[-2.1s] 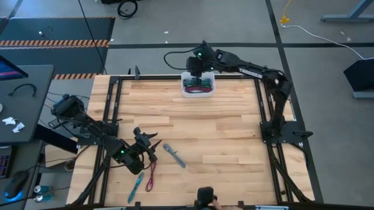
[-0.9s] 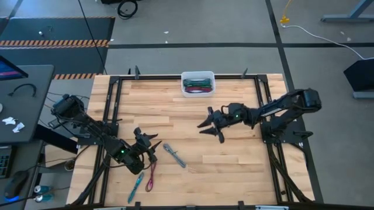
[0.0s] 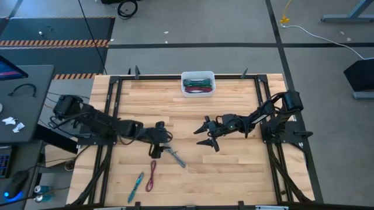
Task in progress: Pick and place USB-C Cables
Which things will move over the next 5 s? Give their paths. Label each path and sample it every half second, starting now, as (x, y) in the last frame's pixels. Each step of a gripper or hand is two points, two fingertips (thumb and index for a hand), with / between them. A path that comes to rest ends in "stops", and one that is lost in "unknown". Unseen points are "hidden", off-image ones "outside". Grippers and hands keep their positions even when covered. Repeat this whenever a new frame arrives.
gray bundled cable: (175, 156) (175, 156) (176, 154) (178, 149) (180, 148) (179, 148) (181, 147) (190, 138) (195, 96) (198, 78) (198, 78)
robot's left gripper: (172, 139)/(171, 149) (173, 146)/(168, 155) (171, 147)/(169, 151) (172, 147)/(171, 149) (173, 146)/(173, 149) (174, 141)/(173, 150) (161, 132)/(164, 140) (156, 130)/(159, 136) stops
robot's right gripper: (196, 144)/(194, 134) (197, 144)/(194, 134) (197, 144)/(195, 135) (196, 144)/(194, 134) (195, 148)/(193, 138) (191, 154)/(189, 145) (188, 152)/(187, 146) (200, 145)/(200, 144) (203, 102)/(204, 101) (205, 82)/(206, 81) (204, 80)/(204, 79)

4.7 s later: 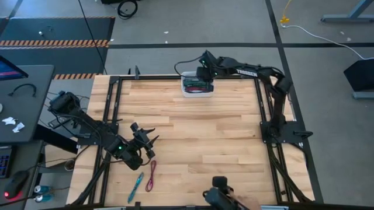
hand on the right: (228, 198)/(230, 192) (226, 189)/(230, 182) outside outside outside outside outside outside outside outside outside
robot's left gripper: (156, 129)/(159, 135) (156, 130)/(159, 135) (156, 130)/(159, 135) (156, 131)/(160, 136) (157, 131)/(160, 137) (151, 129)/(155, 135) (147, 129)/(151, 134) (147, 129)/(151, 135) (147, 129)/(151, 134) (147, 129)/(151, 134) (150, 139)/(153, 145)
robot's right gripper: (203, 80)/(203, 79) (206, 80)/(206, 78) (206, 75)/(207, 69) (192, 119)/(191, 113) (181, 156)/(178, 149) (164, 170)/(158, 161) (154, 169)/(149, 159) (150, 168)/(146, 158) (151, 167)/(149, 160) (151, 161)/(151, 161) (174, 145)/(174, 145)

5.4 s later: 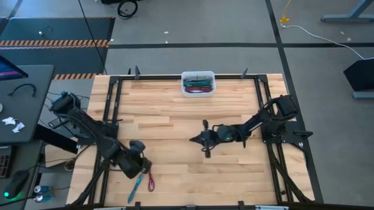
magenta bundled cable: (150, 176) (151, 179) (158, 164) (171, 164) (180, 162) (190, 149) (200, 134) (194, 96) (194, 89) (196, 88) (198, 88)
robot's left gripper: (143, 160)/(148, 163) (148, 165)/(153, 167) (162, 152)/(162, 152) (175, 156)/(175, 157) (183, 154)/(183, 155) (183, 154)/(183, 156) (175, 154)/(178, 161) (169, 152)/(172, 156) (170, 153)/(173, 157) stops
robot's right gripper: (189, 140)/(189, 140) (194, 155)/(194, 155) (196, 158)/(196, 158) (196, 160)/(194, 153) (181, 171)/(178, 160) (178, 162)/(177, 160) (197, 136)/(198, 136) (197, 97)/(197, 96) (203, 86)/(203, 85) (204, 86)/(204, 83) (201, 83)/(202, 79)

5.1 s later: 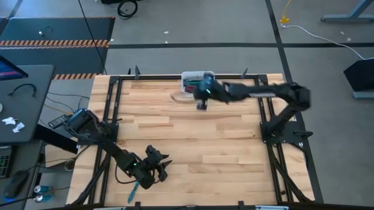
teal bundled cable: (136, 187) (136, 187) (136, 187) (136, 186) (136, 186) (139, 184) (143, 183) (144, 181) (147, 176) (160, 159) (192, 111)
robot's left gripper: (169, 156)/(172, 161) (175, 165)/(177, 171) (174, 175)/(175, 182) (136, 192)/(140, 197) (126, 184)/(133, 190) (130, 175)/(138, 181) (138, 173)/(145, 177) (144, 174)/(149, 177) (149, 173)/(150, 173) (166, 151)/(166, 151) (198, 109)/(198, 109)
robot's right gripper: (196, 90)/(197, 86) (212, 146)/(211, 144) (210, 153)/(210, 152) (203, 159)/(202, 158) (201, 159)/(200, 157) (201, 159)/(200, 157) (201, 159)/(200, 157) (201, 159)/(200, 157) (201, 159)/(200, 157) (201, 158)/(200, 157) (204, 161)/(204, 159)

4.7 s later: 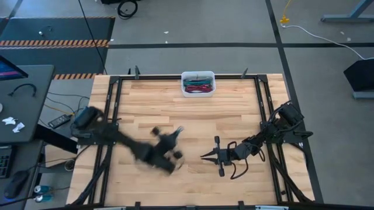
teal bundled cable: (173, 138) (195, 98) (200, 78) hidden hidden (198, 82) stops
hand on the left: outside outside outside (199, 199)/(196, 194) (198, 199)/(194, 192) (192, 202)/(190, 188) outside outside outside outside outside
robot's left gripper: (177, 132)/(177, 133) (198, 90)/(198, 91) (206, 79)/(206, 80) (203, 81)/(203, 82) (203, 79)/(203, 81) (197, 70)/(198, 76) (171, 79)/(171, 80) (143, 93)/(143, 93) (142, 97)/(142, 97) (138, 101)/(138, 101) (139, 103)/(139, 104)
robot's right gripper: (201, 159)/(200, 157) (208, 164)/(208, 163) (214, 170)/(214, 169) (220, 174)/(220, 174) (222, 173)/(222, 172) (222, 173)/(222, 173) (230, 171)/(230, 171) (228, 154)/(228, 154) (220, 122)/(220, 122) (231, 106)/(231, 106) (227, 109)/(227, 109)

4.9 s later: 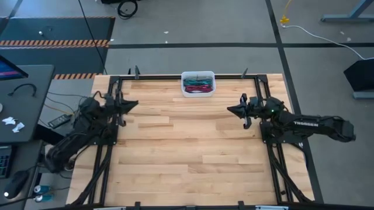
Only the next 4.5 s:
robot's left gripper: (138, 103)/(138, 103) (143, 110)/(143, 110) (144, 113)/(144, 113) (145, 115)/(145, 115) (147, 120)/(147, 120) (146, 114)/(146, 115) (146, 111)/(146, 112) stops
robot's right gripper: (227, 109)/(227, 109) (227, 108)/(227, 108) (232, 111)/(232, 111) (233, 113)/(233, 113) (231, 118)/(231, 118) stops

